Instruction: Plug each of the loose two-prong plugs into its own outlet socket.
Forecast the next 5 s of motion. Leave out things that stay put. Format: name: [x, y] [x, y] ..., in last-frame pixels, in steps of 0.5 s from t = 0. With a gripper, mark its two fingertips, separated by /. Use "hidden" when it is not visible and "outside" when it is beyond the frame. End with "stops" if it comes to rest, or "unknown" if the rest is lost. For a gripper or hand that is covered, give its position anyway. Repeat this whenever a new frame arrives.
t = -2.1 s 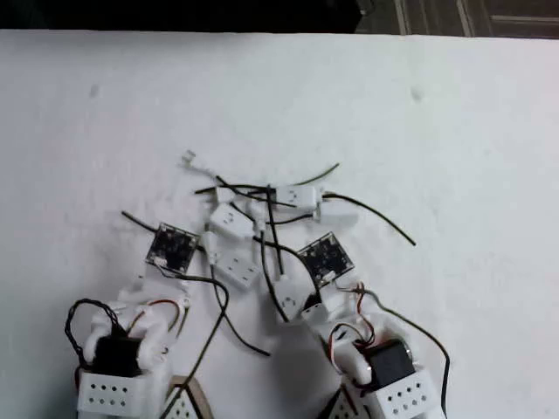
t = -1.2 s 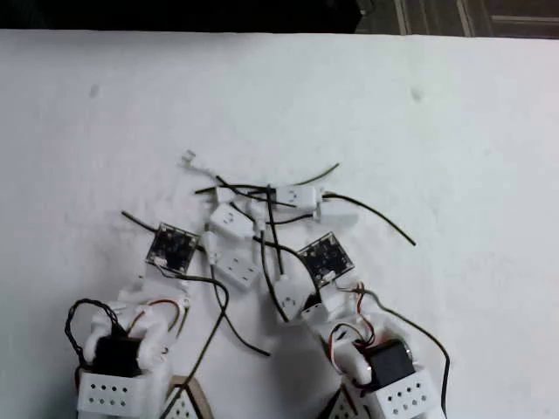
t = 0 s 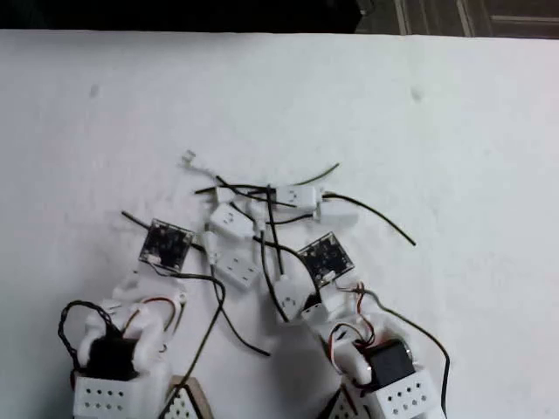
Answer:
white two-prong plug with black cord: [211, 251] [211, 251] [211, 251] [211, 251] [211, 251] [211, 251] hidden hidden hidden [180, 220] [180, 220]
left gripper: [157, 286]/[166, 290] [169, 255]/[178, 263] [207, 237]/[213, 252] [219, 246]/[217, 278] [221, 250]/[218, 279] [222, 251]/[219, 272] [224, 208]/[229, 226] [205, 174]/[215, 191] [175, 191]/[186, 208] [163, 227]/[173, 244] [173, 255]/[182, 273]
right gripper: [313, 295]/[321, 291] [327, 292]/[336, 288] [363, 281]/[373, 281] [370, 279]/[381, 279] stops

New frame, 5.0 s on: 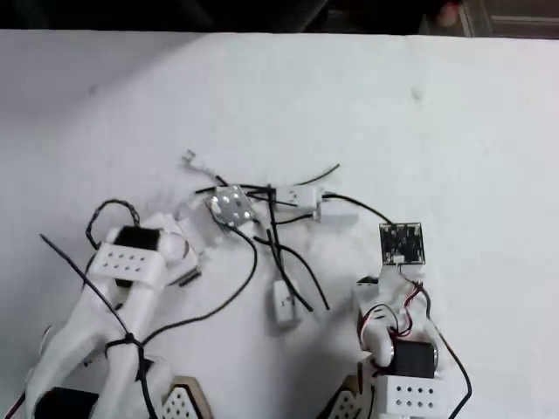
white two-prong plug with black cord: [261, 216] [261, 216] [261, 216] [261, 216] [261, 216] [261, 216] [261, 216] [263, 215] [286, 210] [341, 201] [347, 223]
left gripper: [173, 255]/[182, 273] [139, 239]/[157, 255] [107, 231]/[133, 245] [90, 275]/[112, 278] [100, 282]/[124, 286] stops
right gripper: [370, 279]/[381, 279] [369, 279]/[380, 278] [367, 273]/[378, 271] [358, 225]/[370, 218] [313, 202]/[332, 190] [277, 209]/[298, 192] [249, 228]/[270, 210] [252, 222]/[269, 209] [277, 209]/[290, 202] [333, 194]/[346, 190] [333, 212]/[352, 208]

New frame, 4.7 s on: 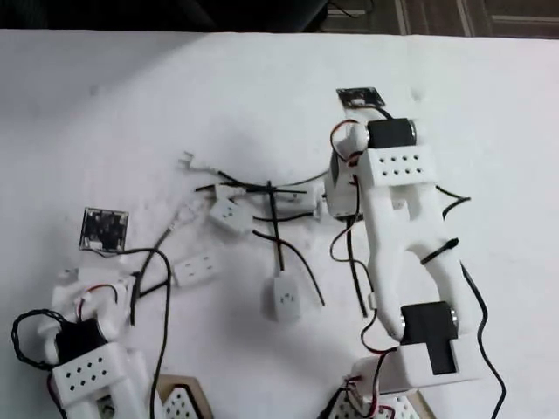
white outlet socket with black cord: [286, 293] [286, 293] [286, 293] [286, 293] [286, 293] [286, 293] [286, 293] [286, 293] [277, 293] [268, 293] [260, 293]
white two-prong plug with black cord: [347, 208] [348, 231] [348, 253] [348, 255] [348, 255] [347, 256] [345, 257] [343, 258] [335, 267] [326, 276] [315, 282]
right gripper: [338, 197]/[352, 195] [330, 219]/[352, 215] [322, 241]/[351, 236] [341, 240]/[359, 216] [351, 240]/[352, 208] [350, 247]/[348, 219] [348, 255]/[345, 231] [347, 263]/[343, 244] [338, 271]/[334, 253] [329, 279]/[325, 263] [318, 284]/[315, 269]

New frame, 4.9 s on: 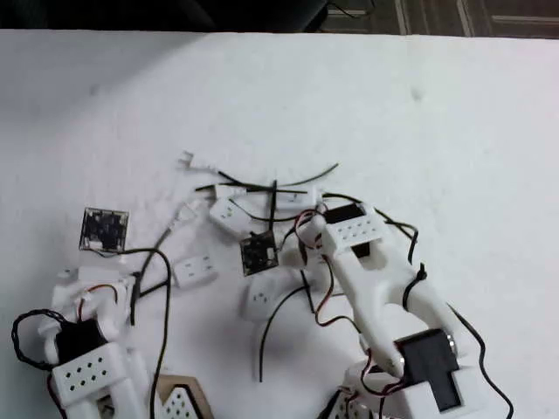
white two-prong plug with black cord: [318, 285] [297, 265] [276, 246] [243, 245] [239, 257] [238, 260] [234, 258] [217, 248] [206, 245] [199, 248] [197, 253]
left gripper: [101, 283]/[128, 286] [103, 253]/[141, 253] [105, 223]/[154, 219] [142, 198]/[197, 203] [182, 203]/[236, 223] [134, 219]/[185, 230] [31, 237]/[81, 224] [51, 255]/[94, 246] [59, 262]/[99, 255] [59, 262]/[99, 255] [71, 262]/[117, 255]
right gripper: [321, 286]/[317, 271] [296, 266]/[299, 254] [271, 246]/[281, 237] [235, 250]/[249, 240] [226, 260]/[241, 247] [224, 265]/[239, 252] [220, 265]/[234, 257] [209, 262]/[222, 254] [201, 262]/[214, 253] [195, 264]/[208, 254] [199, 267]/[220, 251]

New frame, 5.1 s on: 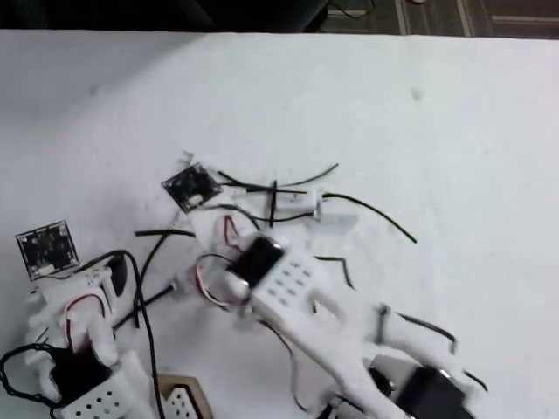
white two-prong plug with black cord: [197, 254] [201, 257] [198, 257] [197, 251] [194, 240] [187, 201] [200, 136] [212, 108] [218, 108] [223, 108] [229, 108]
left gripper: [74, 262]/[121, 255] [131, 260]/[176, 271] [161, 261]/[195, 294] [172, 261]/[196, 287] [178, 254]/[193, 274] [167, 216]/[180, 232] [182, 154]/[195, 168] [198, 127]/[211, 141] [208, 135]/[224, 155] [219, 143]/[236, 168] [229, 150]/[249, 181]
right gripper: [200, 268]/[224, 250] [244, 270]/[268, 250] [286, 261]/[312, 247] [296, 259]/[322, 247] [304, 257]/[330, 247] [304, 257]/[330, 247] [304, 257]/[330, 247] [304, 257]/[330, 247] [314, 251]/[341, 244] [324, 246]/[351, 241] [334, 241]/[362, 238]

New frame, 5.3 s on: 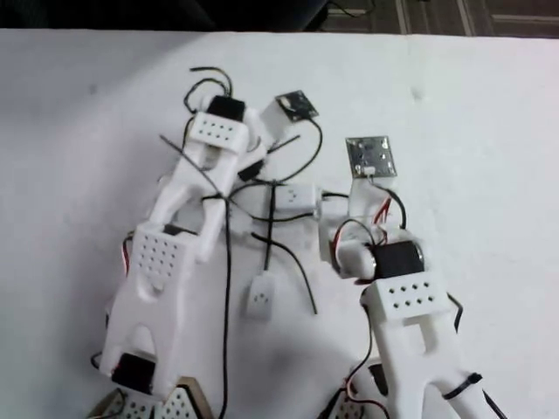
white two-prong plug with black cord: [229, 107] [228, 108] [228, 108] [235, 103] [234, 105] [227, 116] stops
white two-prong plug with black cord: hidden [208, 166] [205, 166] [203, 159] [201, 155] hidden [238, 300] stops
white two-prong plug with black cord: [227, 177] [226, 179] [225, 182] hidden hidden hidden [236, 271] [228, 264] [228, 264] [228, 264] hidden
left gripper: [226, 148]/[245, 179] [227, 155]/[252, 188] [227, 171]/[238, 186] [224, 161]/[233, 176] [226, 183]/[234, 196] [233, 230]/[249, 251] [200, 238]/[235, 265] [141, 245]/[187, 260] [131, 260]/[175, 270] [122, 272]/[166, 278] [122, 272]/[166, 278]
right gripper: [334, 241]/[362, 238] [334, 241]/[362, 238] [334, 241]/[362, 238] [340, 240]/[368, 239] [349, 238]/[377, 239] [356, 237]/[384, 239] [344, 242]/[372, 241] [306, 254]/[333, 245] [257, 265]/[282, 248] [219, 274]/[243, 251] [223, 276]/[246, 253]

